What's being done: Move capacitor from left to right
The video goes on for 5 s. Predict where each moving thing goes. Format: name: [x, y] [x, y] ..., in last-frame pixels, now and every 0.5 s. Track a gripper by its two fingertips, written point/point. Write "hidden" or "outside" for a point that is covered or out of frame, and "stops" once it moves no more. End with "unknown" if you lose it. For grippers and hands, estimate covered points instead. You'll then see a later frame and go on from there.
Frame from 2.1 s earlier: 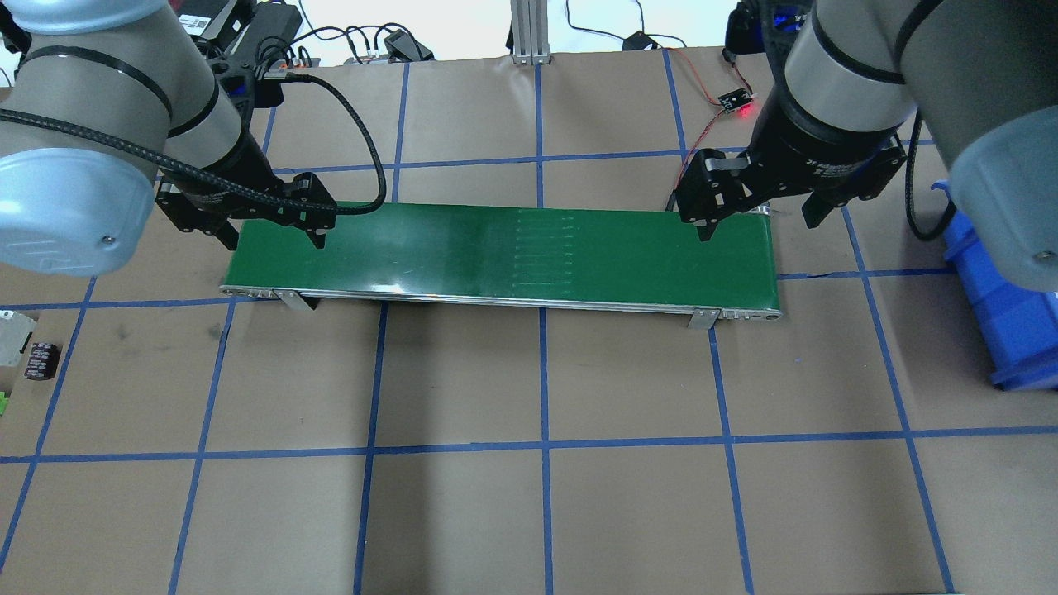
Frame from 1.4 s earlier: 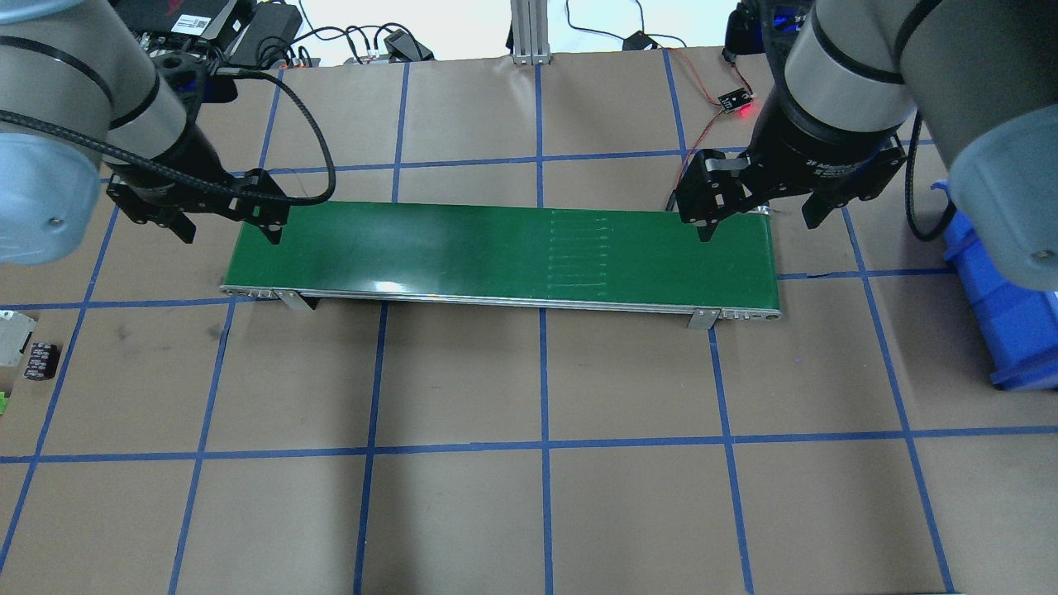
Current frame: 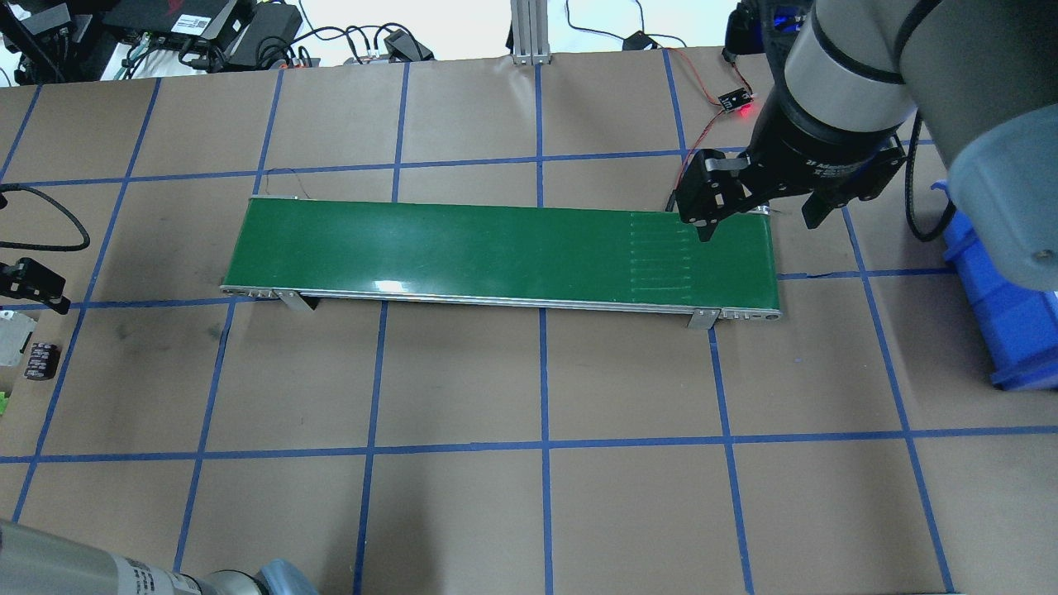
small dark cylindrical capacitor: [43, 360] [43, 360] [43, 360] [43, 360] [43, 360] [47, 360] [49, 360] [46, 352] [49, 310] [100, 272] [169, 250]
robot's left gripper: outside/[53, 302] [10, 336]/[72, 331] [13, 350]/[75, 347] [11, 355]/[73, 351] [20, 364]/[80, 360] [20, 366]/[79, 363] [38, 370]/[71, 368] [42, 367]/[64, 366] [37, 320]/[59, 320] [129, 242]/[151, 245] [201, 225]/[221, 227]

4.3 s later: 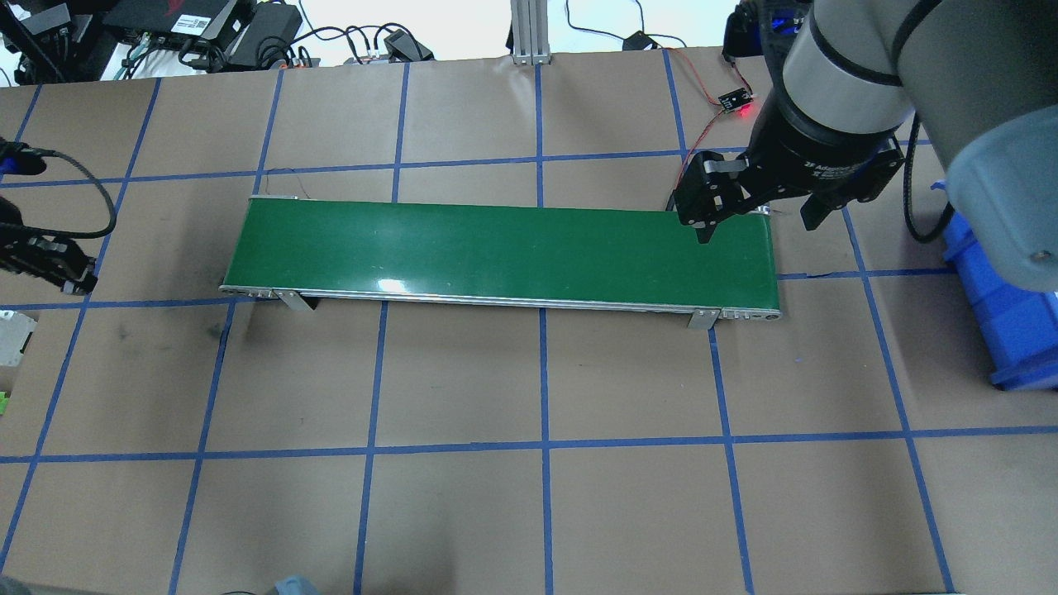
small dark cylindrical capacitor: [74, 279] [144, 258] [214, 236] [257, 229] [278, 233] [304, 235] [332, 236] [359, 237] [385, 238] [412, 239] [440, 241]
robot's left gripper: [91, 267]/[112, 269] [182, 222]/[203, 225] [227, 229]/[246, 229] [247, 239]/[266, 238] [222, 236]/[278, 236] [193, 220]/[266, 222] [181, 236]/[258, 237] [173, 245]/[251, 247] stops
robot's right gripper: [703, 233]/[802, 222] [704, 234]/[802, 222] [704, 234]/[802, 222] [696, 233]/[792, 221] [686, 221]/[777, 210] [662, 209]/[741, 200] [670, 222]/[737, 218] [680, 238]/[743, 235] stops

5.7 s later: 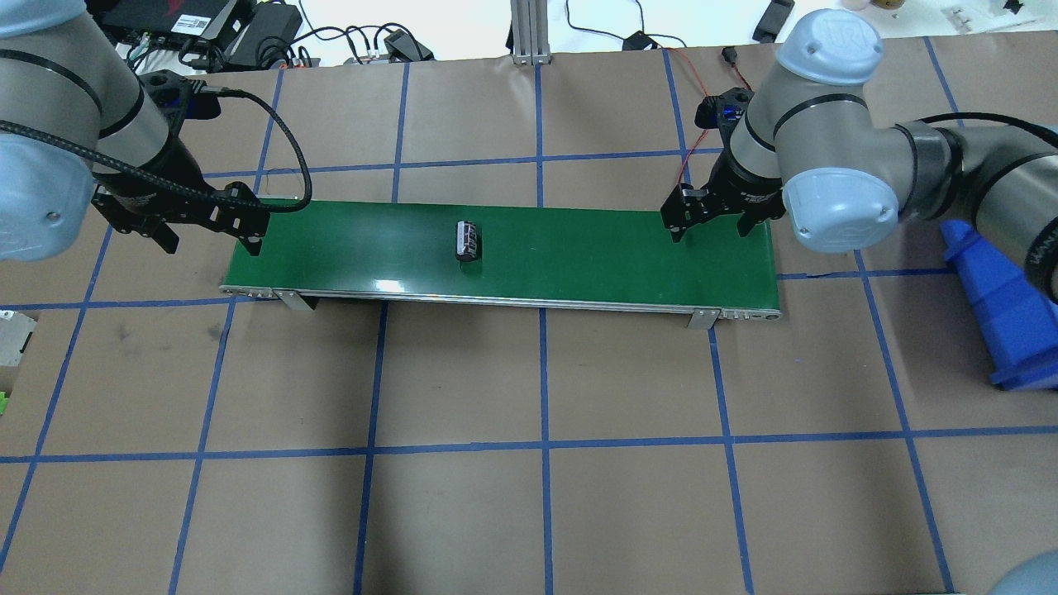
small dark cylindrical capacitor: [468, 241] [504, 242] [536, 244] [565, 245] [588, 245] [608, 246] [649, 248] [683, 250] [707, 252] [762, 227] [915, 199]
robot's right gripper: [677, 236]/[739, 232] [677, 237]/[738, 232] [676, 236]/[737, 232] [671, 229]/[732, 226] [668, 226]/[729, 224] [668, 224]/[729, 222] [667, 226]/[727, 225] [673, 238]/[729, 236] [698, 262]/[740, 259] [751, 244]/[774, 242] [898, 200]/[924, 197]

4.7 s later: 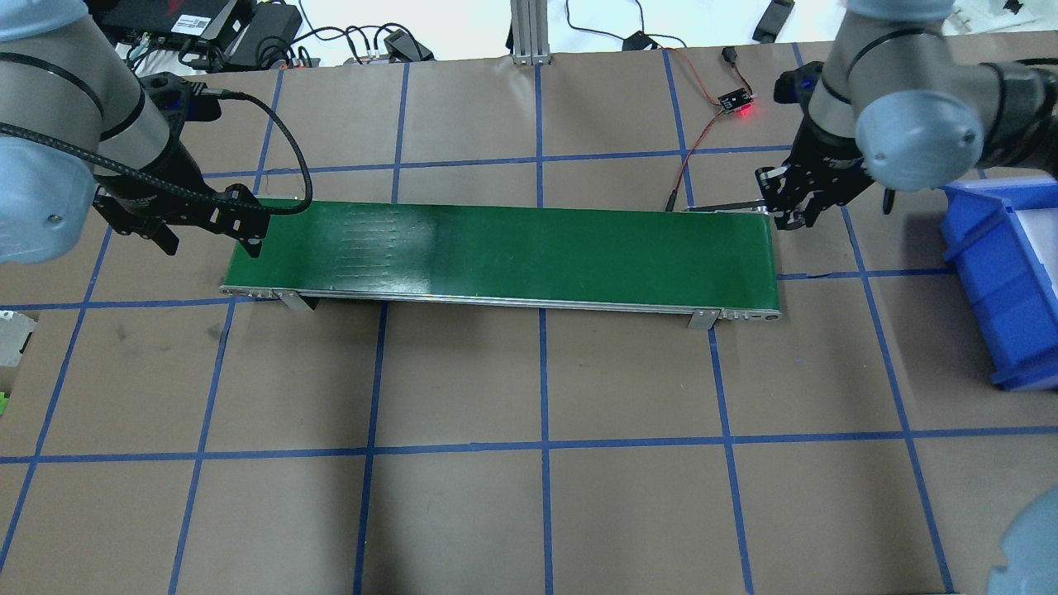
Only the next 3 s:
small dark cylindrical capacitor: [792, 212] [987, 192] hidden hidden hidden hidden hidden
robot's right gripper: [792, 219]/[816, 217] [982, 205]/[1008, 200] outside outside outside [924, 202]/[1006, 184] [789, 198]/[882, 186]

